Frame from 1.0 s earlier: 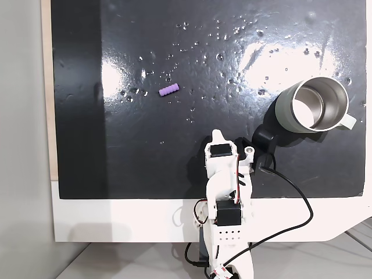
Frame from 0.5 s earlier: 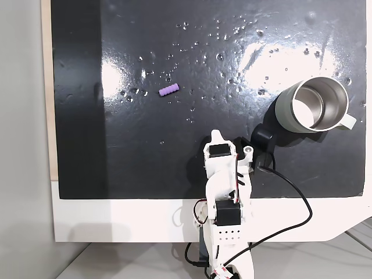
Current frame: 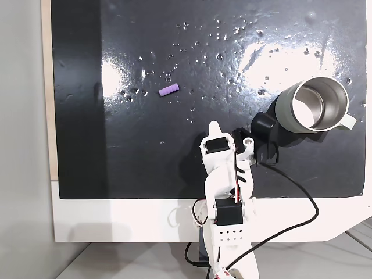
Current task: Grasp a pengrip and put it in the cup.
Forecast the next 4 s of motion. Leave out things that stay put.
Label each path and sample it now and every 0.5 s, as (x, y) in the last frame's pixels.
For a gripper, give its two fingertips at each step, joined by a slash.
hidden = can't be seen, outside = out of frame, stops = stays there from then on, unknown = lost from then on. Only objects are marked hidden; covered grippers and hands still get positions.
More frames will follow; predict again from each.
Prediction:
white robot gripper: (213, 121)/(214, 125) (208, 104)/(209, 109) (194, 93)/(196, 103) (179, 85)/(182, 100) (174, 86)/(177, 97) (169, 86)/(171, 94) (197, 83)/(200, 91) (254, 91)/(256, 100) (318, 102)/(320, 112)

